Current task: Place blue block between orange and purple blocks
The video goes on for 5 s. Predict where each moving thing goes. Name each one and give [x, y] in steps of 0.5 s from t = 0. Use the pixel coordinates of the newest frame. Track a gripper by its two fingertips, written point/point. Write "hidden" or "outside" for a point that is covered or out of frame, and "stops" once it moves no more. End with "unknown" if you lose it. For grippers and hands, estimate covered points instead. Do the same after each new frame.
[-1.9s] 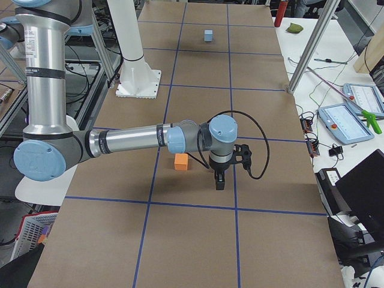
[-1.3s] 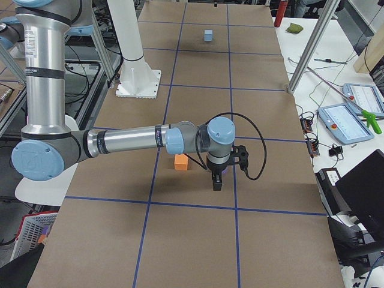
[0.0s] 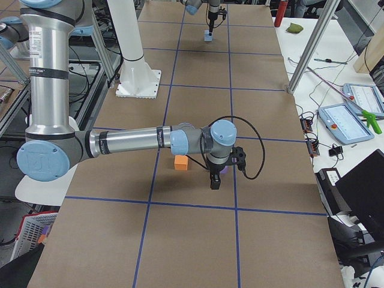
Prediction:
light blue block: [208, 35] [210, 44] [212, 53] [212, 64] [210, 81] [206, 92] [203, 102] stops
robot's left gripper: [210, 30]/[209, 36] [208, 33]/[207, 38] [212, 39]/[212, 42] [212, 66]/[212, 69] [206, 87]/[207, 91] [201, 92]/[201, 98] [206, 84]/[207, 92] [210, 59]/[211, 67] [210, 38]/[209, 45] stops
robot's right gripper: [211, 167]/[213, 186] [210, 165]/[213, 183] [210, 162]/[213, 180] [207, 156]/[211, 174] [206, 155]/[209, 174] [207, 152]/[212, 170] [214, 140]/[218, 157] [216, 111]/[218, 127] [205, 92]/[204, 105] [202, 91]/[200, 102] [203, 97]/[204, 107]

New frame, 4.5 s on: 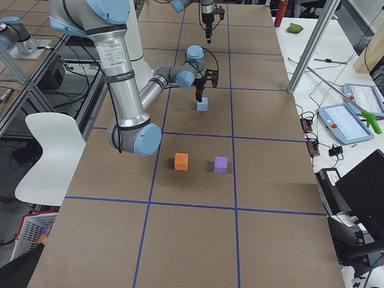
light blue block: [202, 104] [202, 104] [202, 104] [203, 107] [204, 117] [204, 128] [203, 142] [201, 155] [201, 162] stops
robot's right gripper: [202, 90]/[200, 102] [203, 96]/[204, 107] [203, 99]/[204, 109] [203, 101]/[204, 109] [207, 102]/[208, 110] [203, 134]/[203, 142] [200, 151]/[199, 161] [202, 158]/[201, 167] [207, 158]/[205, 167] [206, 159]/[204, 168] [203, 159]/[202, 168]

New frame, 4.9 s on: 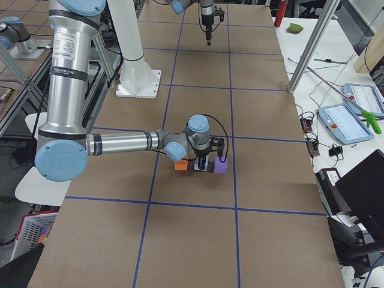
robot's left gripper: [209, 40]/[208, 46] [208, 41]/[207, 48] [207, 42]/[206, 48] [208, 41]/[207, 47] [214, 29]/[212, 35] [219, 1]/[217, 7] outside stops
robot's right gripper: [204, 159]/[203, 168] [203, 158]/[202, 167] [204, 153]/[203, 167] [203, 149]/[202, 165] [207, 154]/[207, 173] [218, 156]/[220, 176] [217, 153]/[220, 173] stops

